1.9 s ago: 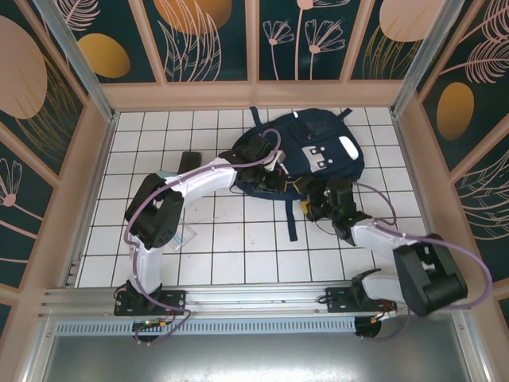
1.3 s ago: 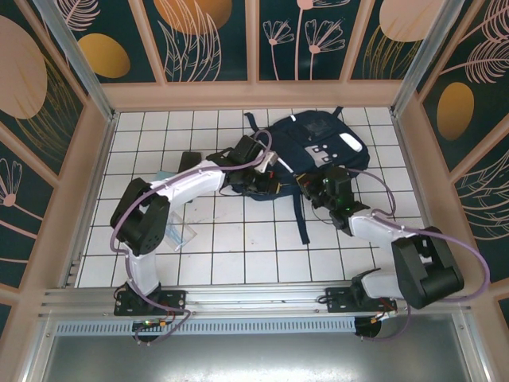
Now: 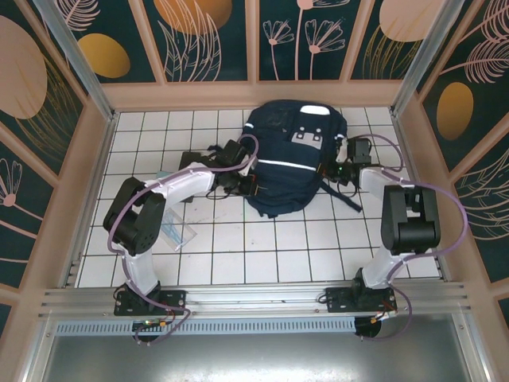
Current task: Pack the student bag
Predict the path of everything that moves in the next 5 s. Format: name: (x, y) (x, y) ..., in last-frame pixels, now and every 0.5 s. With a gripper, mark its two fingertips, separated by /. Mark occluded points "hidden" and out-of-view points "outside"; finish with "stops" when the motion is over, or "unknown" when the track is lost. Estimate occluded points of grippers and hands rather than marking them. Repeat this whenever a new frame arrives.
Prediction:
navy backpack: (293, 155) (290, 154) (287, 153) (286, 152) (287, 152) (287, 153) (283, 152) stops
left gripper: (258, 187)/(256, 193) (272, 185)/(270, 192) (286, 183)/(283, 191) (281, 177)/(279, 185) (265, 169)/(263, 175) (249, 161)/(247, 166) (239, 150)/(238, 158) (217, 145)/(218, 159) (201, 159)/(203, 174) (204, 158)/(206, 171) (206, 157)/(207, 168)
right gripper: (321, 166)/(320, 172) (317, 169)/(316, 175) (313, 173)/(312, 178) (311, 174)/(310, 179) (312, 175)/(311, 180) (313, 175)/(311, 180) (304, 166)/(300, 174) (306, 153)/(299, 166) (308, 152)/(301, 166) (305, 155)/(298, 168) (297, 156)/(290, 170)

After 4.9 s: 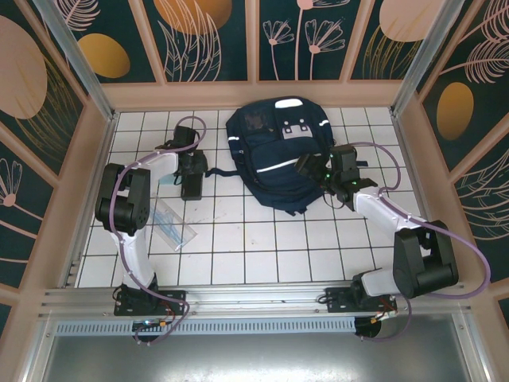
black rectangular case: (192, 175) (208, 166) (218, 165) (228, 164) (239, 162) (306, 146) (354, 148) (357, 154) (350, 155) (312, 161) hidden
left gripper: (204, 159)/(205, 170) (215, 150)/(216, 158) (221, 148)/(222, 155) (226, 146)/(229, 152) (232, 144)/(235, 150) (268, 141)/(267, 156) (297, 174)/(290, 185) (291, 177)/(285, 184) (285, 157)/(281, 162) (285, 134)/(282, 141) (285, 131)/(283, 138)
right gripper: (302, 155)/(295, 169) (278, 159)/(272, 175) (268, 166)/(264, 179) (258, 172)/(255, 183) (247, 178)/(247, 186) (301, 163)/(299, 170) (343, 164)/(340, 170) (346, 170)/(344, 176) (342, 171)/(339, 177) (309, 169)/(306, 175) (293, 161)/(292, 167)

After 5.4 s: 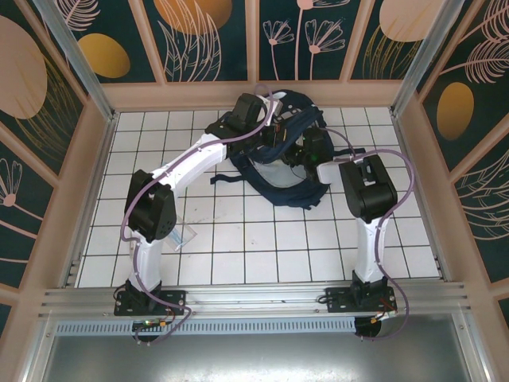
clear pouch with blue contents: (168, 223) (168, 223) (168, 223) (168, 223) (168, 223) (168, 223) (169, 222) (169, 222) (169, 222) (173, 218) (178, 213)
small clear plastic case: (138, 240) (138, 240) hidden (138, 240) (138, 240) (138, 237) (139, 226) (140, 232) stops
left gripper: (285, 131)/(284, 139) (284, 127)/(282, 135) (282, 142)/(281, 150) (251, 146)/(253, 164) (184, 176)/(192, 190) (168, 188)/(175, 199) (169, 185)/(175, 195) (169, 180)/(177, 193) (172, 193)/(180, 207) (174, 196)/(180, 207) (177, 198)/(181, 206)
right gripper: (284, 154)/(283, 160) (290, 143)/(301, 163) (321, 138)/(313, 152) (324, 144)/(317, 158) (312, 148)/(305, 163) (312, 150)/(305, 165) (310, 151)/(304, 165) (308, 152)/(301, 166) (305, 151)/(298, 166) stops

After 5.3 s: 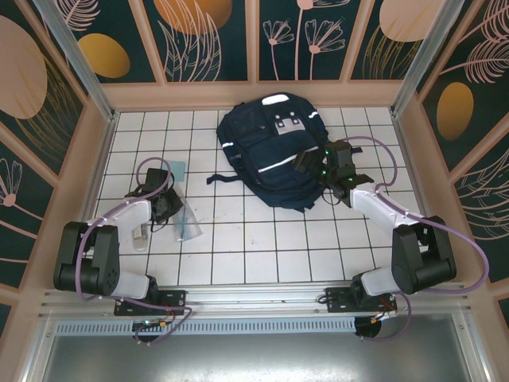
clear pouch with blue contents: (181, 211) (192, 196) (208, 181) (223, 166) (271, 155) (328, 145) (352, 144) (354, 148) (338, 153) (295, 159) hidden
left gripper: (178, 200)/(181, 206) (182, 186)/(185, 193) (198, 174)/(201, 179) (215, 161)/(217, 166) (250, 159)/(249, 168) (290, 160)/(285, 174) (303, 158)/(296, 172) (296, 156)/(291, 164) (292, 147)/(288, 154) (290, 130)/(289, 138) (292, 132)/(290, 140)
right gripper: (300, 153)/(293, 167) (282, 155)/(277, 170) (257, 166)/(254, 177) (232, 176)/(232, 184) (268, 171)/(267, 178) (319, 162)/(317, 169) (340, 162)/(338, 168) (341, 167)/(339, 173) (327, 170)/(325, 176) (290, 169)/(289, 174) (286, 159)/(285, 165)

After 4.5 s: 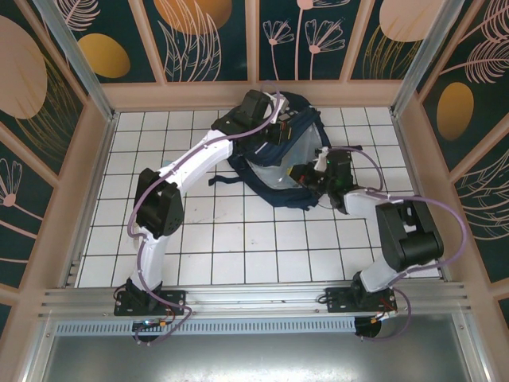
left gripper: (290, 130)/(289, 138) (292, 132)/(290, 140) (291, 131)/(290, 139) (284, 129)/(284, 137) (251, 124)/(254, 137) (232, 125)/(237, 138) (231, 136)/(234, 143) (233, 161)/(235, 167) (238, 175)/(239, 181) (243, 179)/(245, 184) (247, 181)/(248, 186)
right gripper: (290, 169)/(289, 174) (286, 159)/(285, 165) (288, 156)/(293, 169) (294, 154)/(304, 172) (310, 146)/(308, 162) (316, 144)/(309, 159) (309, 157)/(304, 170) (310, 148)/(309, 158) (300, 146)/(300, 158) (280, 155)/(279, 175) (266, 159)/(266, 184)

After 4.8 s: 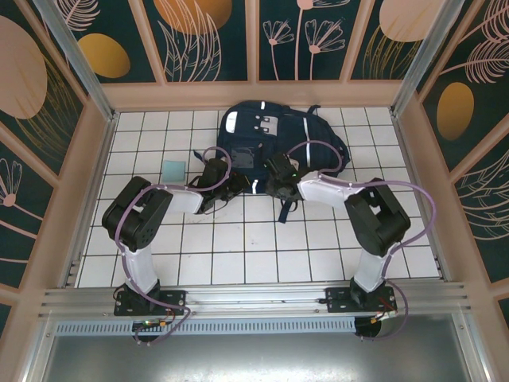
navy backpack: (279, 149) (279, 149) (279, 148) (276, 146) (268, 146) (261, 146) (260, 145) (262, 148) (262, 148) (264, 149) (266, 152)
left gripper: (247, 181)/(248, 186) (247, 181)/(248, 186) (244, 179)/(245, 184) (231, 169)/(232, 174) (231, 164)/(235, 171) (232, 159)/(238, 169) (238, 162)/(242, 170) (238, 160)/(242, 168) (244, 153)/(245, 166) (246, 160)/(249, 167) (247, 162)/(250, 169)
right gripper: (267, 161)/(266, 185) (263, 155)/(265, 181) (262, 153)/(265, 179) (269, 161)/(269, 185) (257, 169)/(258, 186) (245, 177)/(247, 187) (245, 181)/(247, 189) (255, 189)/(255, 196) (255, 187)/(255, 195) (264, 189)/(264, 196) (282, 190)/(282, 197)

